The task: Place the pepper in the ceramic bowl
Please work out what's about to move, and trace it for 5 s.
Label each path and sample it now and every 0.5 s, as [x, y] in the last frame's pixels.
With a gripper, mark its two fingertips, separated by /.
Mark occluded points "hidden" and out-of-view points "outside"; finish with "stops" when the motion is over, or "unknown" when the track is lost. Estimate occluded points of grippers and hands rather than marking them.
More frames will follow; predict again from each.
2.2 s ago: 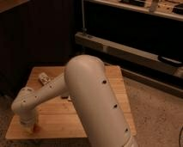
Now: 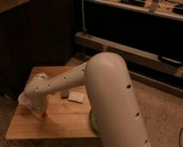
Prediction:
small red pepper: [44, 115] [54, 99] [69, 91] [79, 91] [88, 91] [93, 92] [98, 97] [102, 98] [117, 95] [139, 94] [156, 93]
robot's right gripper: [40, 116]/[39, 117] [50, 99]/[49, 100] [65, 90]/[65, 91] [82, 89]/[81, 90] [89, 89]/[88, 90] [90, 90]/[89, 90] [95, 94]/[94, 95] [99, 97]/[97, 97] [114, 89]/[112, 89] [139, 88]/[137, 88] [159, 91]/[157, 90]

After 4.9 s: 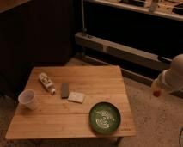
small red pepper: [157, 93] [154, 94] [152, 94] [145, 93] [142, 94] [137, 95] [128, 98] [125, 103] [124, 108] [120, 113] [115, 114]
robot's right gripper: [155, 90]/[154, 90] [158, 91]/[156, 91] [154, 91]/[147, 90] [147, 91]/[138, 89] [142, 91]/[139, 90] [135, 92]/[133, 92] [130, 94]/[122, 94] [125, 100]/[123, 100] [122, 103]/[120, 103] [118, 110]/[116, 110] [114, 110]/[110, 110]

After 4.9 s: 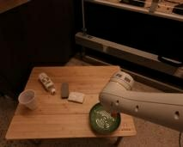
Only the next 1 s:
small red pepper: [114, 114] [120, 115] [120, 116]
robot's right gripper: [113, 110]/[110, 110] [121, 111]/[114, 111] [124, 111]/[111, 111]

